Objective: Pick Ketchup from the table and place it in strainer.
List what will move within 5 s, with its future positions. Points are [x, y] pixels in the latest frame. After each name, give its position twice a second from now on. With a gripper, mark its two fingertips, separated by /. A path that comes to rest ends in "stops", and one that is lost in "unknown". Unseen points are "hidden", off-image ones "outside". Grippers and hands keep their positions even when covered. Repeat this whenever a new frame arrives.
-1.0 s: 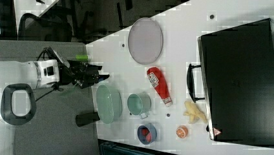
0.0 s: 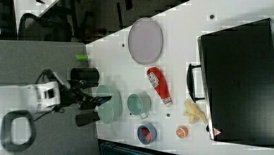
red ketchup bottle: [159, 85] [159, 85] [159, 85] [159, 85] [159, 85] [150, 85] [138, 85] [125, 85] [111, 91] [98, 99] [89, 102]
robot gripper: [111, 97]/[98, 85] [128, 90]/[119, 84] [145, 84]/[138, 83] [154, 84]/[149, 83] [163, 84]/[159, 83] [157, 84]/[153, 83] [145, 84]/[140, 83] [132, 84]/[127, 83] [118, 91]/[113, 90] [105, 99]/[99, 98] [95, 102]/[91, 102]

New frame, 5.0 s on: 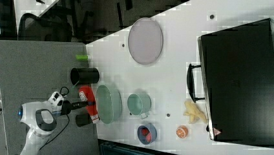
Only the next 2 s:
red ketchup bottle: [89, 103] [98, 102] [108, 102] [108, 103] [109, 104]
robot gripper: [95, 103]/[90, 102] [102, 103]/[98, 103] [108, 102]/[104, 102] [98, 99]/[91, 99] [91, 96]/[82, 96]

